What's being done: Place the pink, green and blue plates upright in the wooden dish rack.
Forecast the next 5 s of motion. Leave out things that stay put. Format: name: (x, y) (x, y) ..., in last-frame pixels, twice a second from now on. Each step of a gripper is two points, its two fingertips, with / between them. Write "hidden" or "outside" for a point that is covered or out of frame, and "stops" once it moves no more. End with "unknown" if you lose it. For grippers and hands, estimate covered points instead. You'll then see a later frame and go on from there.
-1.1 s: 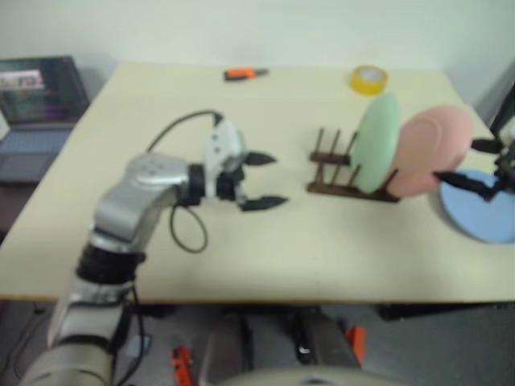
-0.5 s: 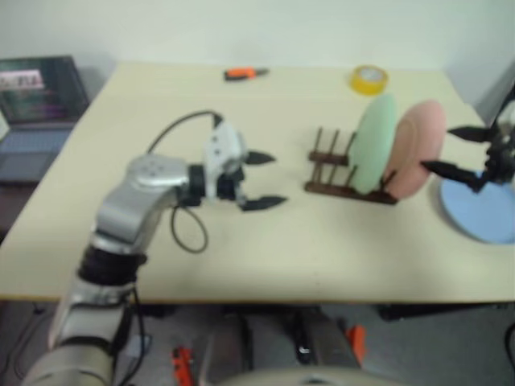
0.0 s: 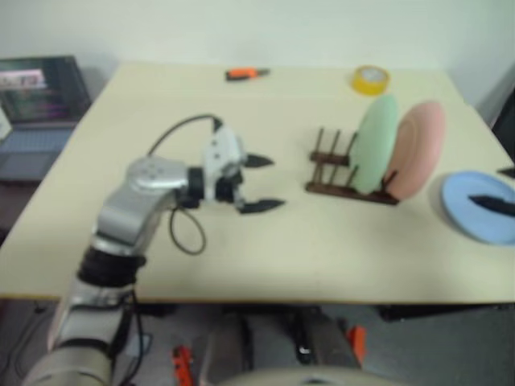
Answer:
blue plate: (485, 207) (485, 207) (483, 205) (493, 169) (513, 107) (444, 71) (373, 35) (356, 55) (346, 75) (339, 100) (336, 116)
left gripper: (274, 163)/(286, 202) (281, 174)/(290, 215) (280, 178)/(288, 218) (279, 174)/(287, 214) (280, 169)/(289, 209) (275, 167)/(285, 207) (269, 166)/(281, 205) (268, 167)/(280, 206) stops
right gripper: (468, 197)/(496, 171) (450, 227)/(476, 203) (449, 231)/(461, 223) outside outside outside (365, 7)/(369, 7) (355, 47)/(361, 47) (347, 70)/(352, 70) (338, 94)/(344, 94) (333, 103)/(340, 104)

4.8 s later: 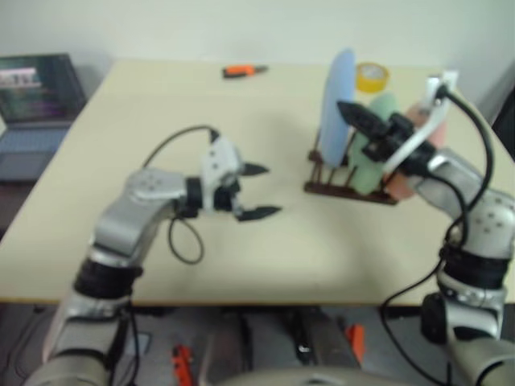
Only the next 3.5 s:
blue plate: (337, 109) (335, 127) (333, 135) (332, 139) stops
left gripper: (270, 170)/(282, 209) (270, 170)/(282, 209) (269, 169)/(282, 208) (267, 167)/(280, 206) (256, 160)/(270, 199) (245, 152)/(260, 192) (208, 151)/(224, 190) (142, 162)/(159, 199)
right gripper: (336, 102)/(342, 102) (329, 105)/(336, 106) (329, 107)/(346, 106) (334, 113)/(358, 106) (372, 120)/(394, 108) (410, 128)/(429, 110) (432, 133)/(451, 111) (503, 166)/(513, 145)

